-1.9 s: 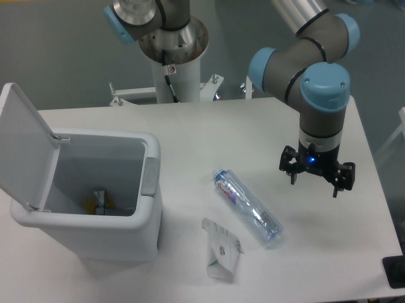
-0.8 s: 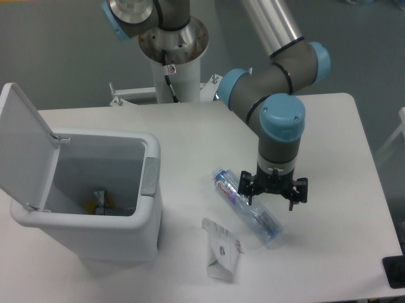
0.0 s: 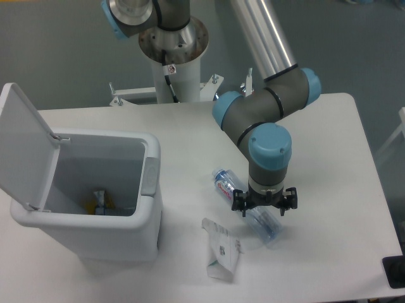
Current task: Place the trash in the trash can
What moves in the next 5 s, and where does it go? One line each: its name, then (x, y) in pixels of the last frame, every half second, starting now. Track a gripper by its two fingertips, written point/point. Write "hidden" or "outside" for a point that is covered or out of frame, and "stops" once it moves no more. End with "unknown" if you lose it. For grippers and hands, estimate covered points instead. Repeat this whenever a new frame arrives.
clear plastic bottle: (248, 207) (248, 207) (251, 208) (256, 210) (266, 214) (262, 217) (223, 203) (155, 185) (113, 180) (106, 182) (105, 187)
black two-finger gripper: (244, 217)/(282, 216) (243, 225)/(280, 222) (247, 231)/(275, 227) (253, 236)/(275, 232) (263, 241)/(285, 236) (261, 236)/(285, 235) (217, 209)/(245, 215) (144, 179)/(175, 192) (96, 174)/(130, 188) (83, 179)/(121, 198) (113, 193)/(153, 213)

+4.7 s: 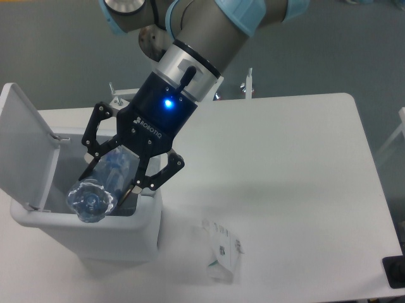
clear plastic bottle: (105, 182) (105, 190) (104, 198) (104, 205) stops
white plastic wrapper: (222, 249) (222, 249) (222, 249) (222, 250) (222, 251) (222, 255) (221, 263) (241, 269) (221, 247) (133, 207) (116, 191)
black two-finger gripper: (80, 180)/(120, 204) (138, 203)/(180, 220) (197, 226)/(241, 236) (237, 244)/(281, 249) (215, 248)/(248, 251) (211, 252)/(231, 254) (227, 259)/(231, 258) (249, 259)/(252, 260) (230, 233)/(234, 234) (146, 191)/(150, 192) (106, 159)/(125, 167)

